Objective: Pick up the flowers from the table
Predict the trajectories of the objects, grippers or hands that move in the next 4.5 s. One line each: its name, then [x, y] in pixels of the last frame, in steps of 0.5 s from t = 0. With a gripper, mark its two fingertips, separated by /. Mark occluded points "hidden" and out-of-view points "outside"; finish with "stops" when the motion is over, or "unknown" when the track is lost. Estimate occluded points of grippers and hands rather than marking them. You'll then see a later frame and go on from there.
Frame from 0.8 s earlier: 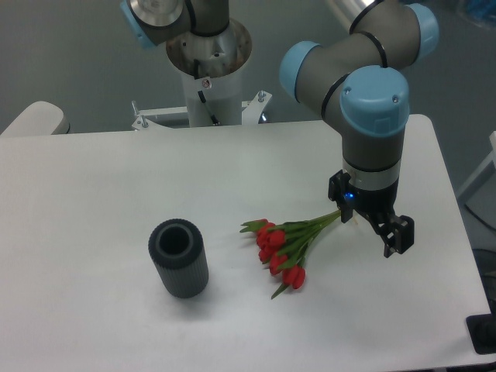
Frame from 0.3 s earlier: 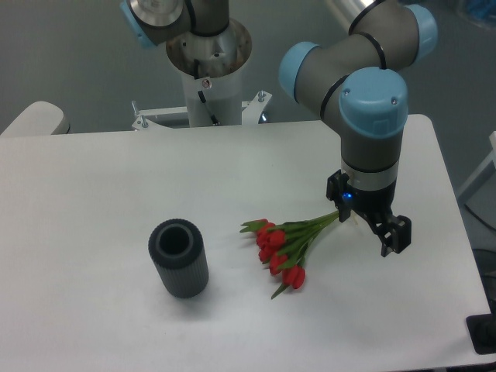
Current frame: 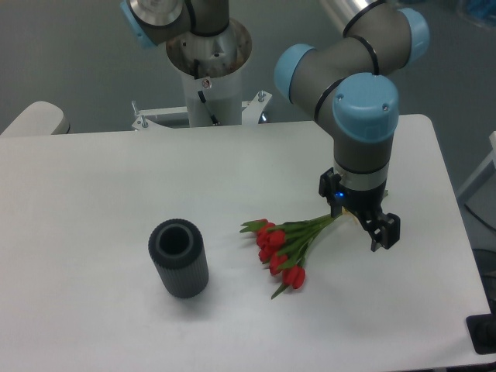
bouquet of red tulips: [297, 240] [297, 240] [297, 240] [297, 240] [297, 240] [297, 240] [299, 244] [302, 252] [299, 273] [296, 285]
gripper: [374, 247]/[337, 215] [352, 239]/[318, 209] [353, 228]/[316, 204] [343, 232]/[311, 208] [336, 234]/[305, 210] [332, 236]/[303, 213] [323, 232]/[315, 226] [323, 231]/[320, 228] [324, 258]/[320, 255] [322, 279]/[317, 276]

